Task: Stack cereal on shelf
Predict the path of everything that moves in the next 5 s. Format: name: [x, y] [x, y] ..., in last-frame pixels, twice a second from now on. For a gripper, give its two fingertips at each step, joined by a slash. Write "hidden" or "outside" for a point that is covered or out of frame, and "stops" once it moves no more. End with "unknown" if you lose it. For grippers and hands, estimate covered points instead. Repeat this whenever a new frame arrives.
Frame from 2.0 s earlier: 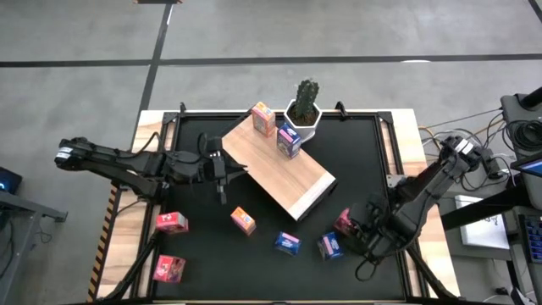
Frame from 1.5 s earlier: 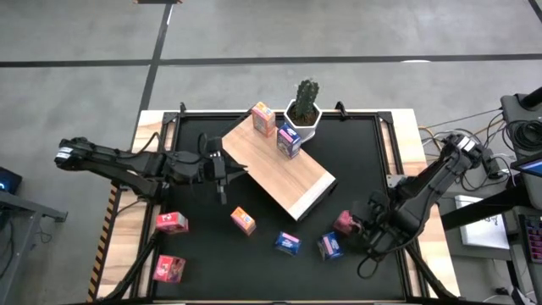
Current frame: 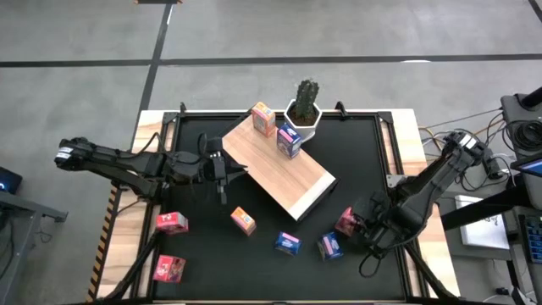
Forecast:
pink cereal box: [346, 222] [358, 192] [336, 152] [317, 158] stops
left gripper: [248, 166]/[248, 171] [248, 166]/[248, 171] [248, 166]/[248, 171] [248, 166]/[248, 171] [248, 166]/[248, 171] [248, 166]/[248, 171] [248, 166]/[248, 171] [248, 166]/[248, 172] [248, 175]/[247, 181] [248, 197]/[245, 203] [247, 218]/[243, 225]
right gripper: [346, 229]/[353, 217] [356, 200]/[365, 186] [340, 159]/[343, 147] [313, 165]/[320, 152] [312, 166]/[321, 154] [311, 167]/[321, 156] [311, 167]/[323, 154] [316, 166]/[326, 150] [322, 168]/[330, 152] [321, 179]/[328, 165] [321, 190]/[326, 179]

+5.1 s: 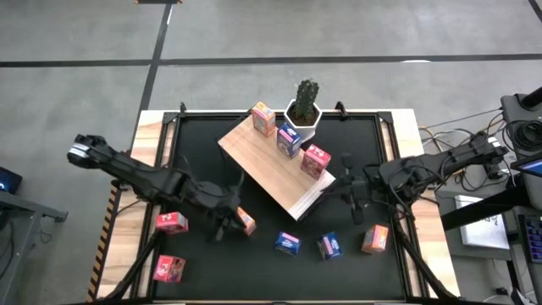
orange cereal box: [243, 221] [243, 221] [243, 221] [243, 221] [243, 222] [244, 211] [248, 181] [248, 148] [249, 145] stops
left gripper: [247, 222]/[242, 230] [248, 215]/[237, 229] [249, 216]/[238, 229] [249, 217]/[240, 228] [249, 217]/[239, 227] [249, 207]/[240, 217] [252, 176]/[242, 185] [252, 143]/[241, 150] [252, 140]/[241, 147] [251, 132]/[239, 142] [256, 140]/[248, 149]
right gripper: [321, 192]/[326, 181] [319, 202]/[323, 191] stops

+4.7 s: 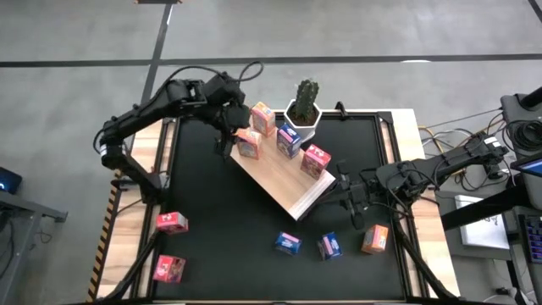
orange cereal box: [249, 143] [253, 141] [251, 137] [248, 136] stops
left gripper: [251, 128]/[237, 139] [259, 148]/[256, 156] [253, 146]/[251, 152] [251, 147]/[250, 153] [265, 149]/[267, 156] [259, 142]/[264, 148] [257, 139]/[263, 145] [257, 138]/[263, 144] [258, 141]/[264, 147] [268, 177]/[268, 185] [260, 188]/[259, 196]
right gripper: [319, 203]/[323, 193] [319, 203]/[323, 193] [319, 203]/[323, 193] [319, 203]/[323, 193] [319, 202]/[323, 192] [318, 202]/[322, 192] [318, 202]/[321, 192] [318, 202]/[321, 192] [318, 202]/[321, 192] [316, 203]/[319, 193] [313, 210]/[312, 201]

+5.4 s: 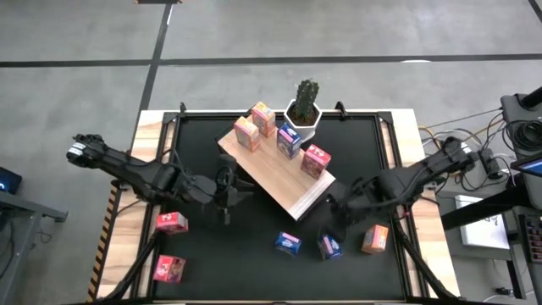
blue cereal box: [329, 246] hidden hidden hidden hidden hidden [300, 207] [278, 174] [273, 165] hidden [288, 166]
left gripper: [254, 186]/[253, 193] [254, 186]/[253, 194] [253, 186]/[252, 194] [253, 186]/[252, 194] [253, 186]/[252, 194] [253, 184]/[252, 192] [250, 181]/[250, 190] stops
right gripper: [323, 227]/[319, 216] [325, 245]/[320, 234] [324, 253]/[318, 240] [329, 252]/[322, 240] [329, 252]/[324, 240] [323, 236]/[318, 222] [309, 213]/[306, 199] [283, 181]/[284, 168] [276, 171]/[281, 160] [280, 168]/[286, 156] [287, 172]/[295, 162]

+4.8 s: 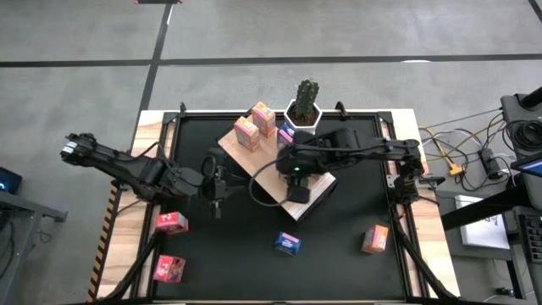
blue cereal box: [286, 164] [290, 169] [290, 169] [284, 165] [279, 157] [276, 154] stops
right gripper: [286, 170]/[293, 159] [288, 175]/[297, 165] [288, 176]/[297, 166] [283, 172]/[293, 161] [278, 166]/[287, 155] [276, 162]/[285, 151] [275, 161]/[284, 150] [274, 162]/[285, 149] [277, 169]/[290, 155] [285, 217]/[290, 202] [293, 252]/[297, 236]

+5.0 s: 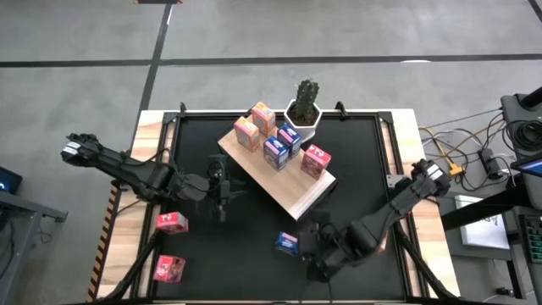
blue cereal box: [288, 243] [288, 243] [288, 243] [288, 244] [288, 244] [281, 247] [270, 230] [262, 191] [263, 175] stops
left gripper: [247, 184]/[247, 192] [249, 191]/[249, 199] [251, 196]/[250, 205] [251, 196]/[250, 205] [251, 196]/[250, 204] [249, 193]/[248, 201] [244, 188]/[243, 196] [238, 184]/[237, 193] [236, 180]/[236, 188] stops
right gripper: [293, 252]/[297, 236] [292, 253]/[297, 237] [291, 253]/[297, 238] [291, 252]/[297, 239] [291, 252]/[297, 240] [285, 255]/[290, 244] [274, 238]/[279, 226] [264, 200]/[272, 188] [264, 185]/[273, 174] stops

